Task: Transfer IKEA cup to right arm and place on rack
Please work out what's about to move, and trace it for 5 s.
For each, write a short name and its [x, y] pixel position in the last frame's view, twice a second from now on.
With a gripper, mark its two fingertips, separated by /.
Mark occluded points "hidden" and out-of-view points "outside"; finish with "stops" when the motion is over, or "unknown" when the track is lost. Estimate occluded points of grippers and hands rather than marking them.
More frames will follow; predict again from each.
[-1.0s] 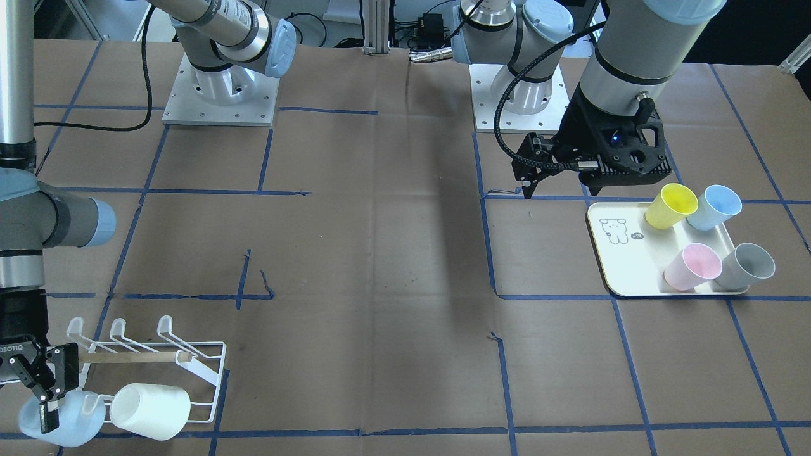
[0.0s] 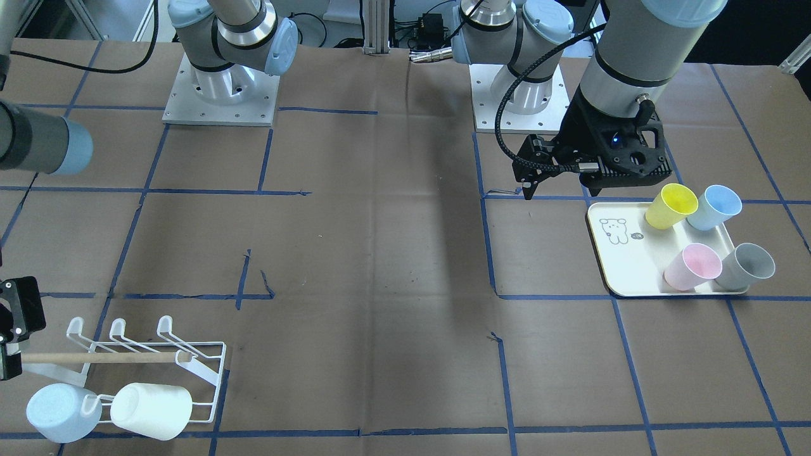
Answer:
robot's right gripper: [8, 378]/outside [73, 329]/outside [150, 277]/[79, 281] [179, 206]/[113, 205] [215, 151]/[151, 151] [234, 157]/[170, 156] stops

